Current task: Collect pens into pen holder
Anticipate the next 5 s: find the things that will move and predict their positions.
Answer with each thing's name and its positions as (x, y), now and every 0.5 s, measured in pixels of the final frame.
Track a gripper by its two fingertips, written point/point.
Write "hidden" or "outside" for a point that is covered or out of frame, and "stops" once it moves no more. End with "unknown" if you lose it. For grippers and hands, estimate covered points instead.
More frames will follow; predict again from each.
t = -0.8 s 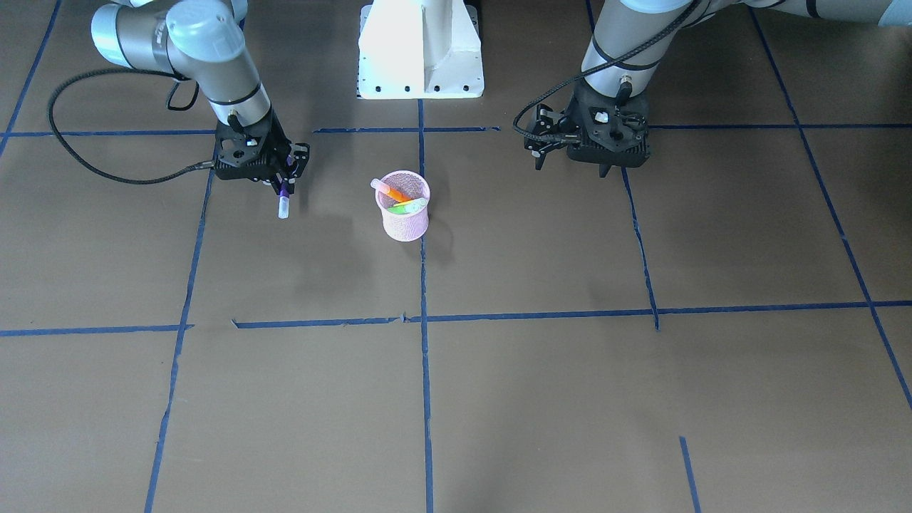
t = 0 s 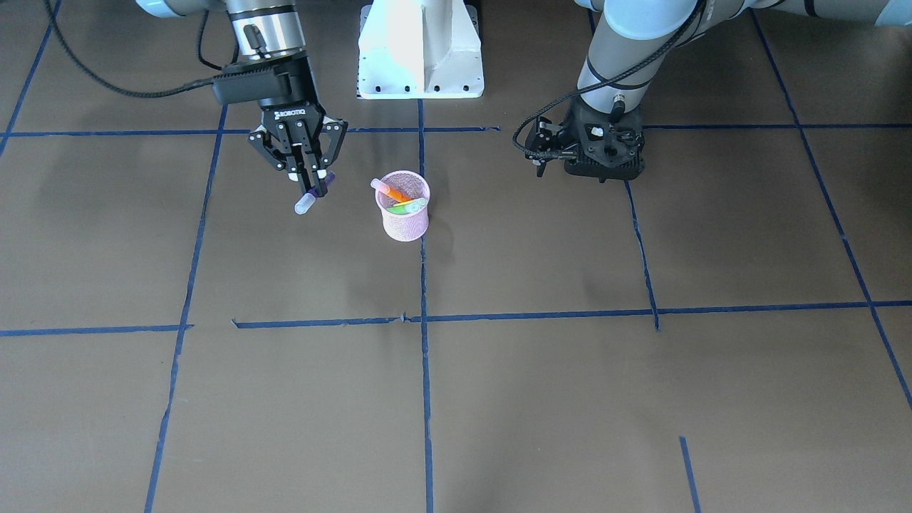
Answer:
purple pen with pale cap: (315, 194) (348, 190) (382, 186) (392, 187) (391, 189) (389, 191) (391, 195) stops
robot's left gripper: (596, 180)/(540, 175) (596, 182)/(541, 177) (596, 183)/(540, 178) (596, 183)/(540, 178) (596, 182)/(540, 178) (596, 182)/(540, 177) (596, 182)/(539, 177) (595, 181)/(539, 176) (596, 181)/(540, 176) (627, 189)/(570, 181) (754, 205)/(693, 192)
robot's right gripper: (322, 196)/(311, 197) (363, 194)/(352, 195) (397, 194)/(387, 195) (396, 188)/(386, 188) (393, 190)/(383, 190) (396, 192)/(383, 193) (419, 183)/(374, 185) (411, 188)/(359, 185) (369, 192)/(314, 187) (289, 195)/(228, 202) (120, 205)/(50, 224)

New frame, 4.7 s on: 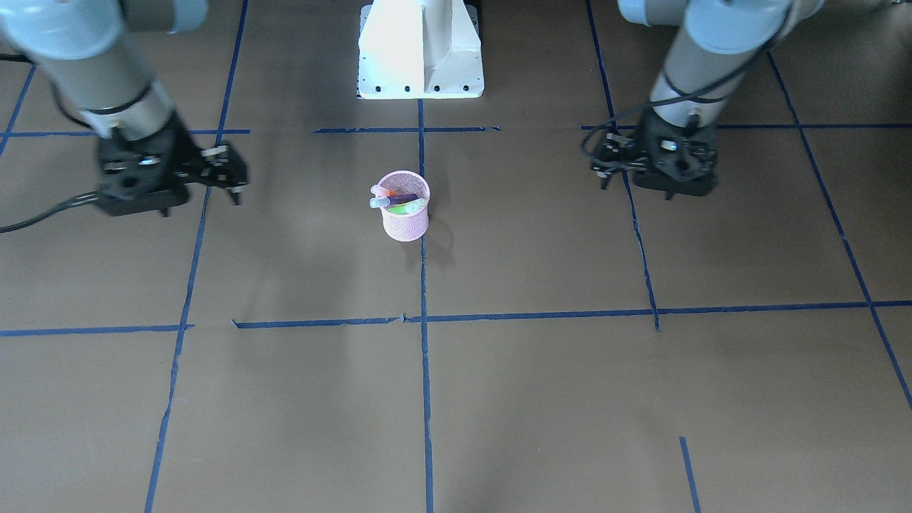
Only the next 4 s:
robot's left gripper: (663, 196)/(605, 187) (825, 204)/(762, 188) outside/(906, 169) outside outside stops
robot's right gripper: (234, 200)/(169, 212) (48, 202)/outside outside outside outside outside outside outside outside

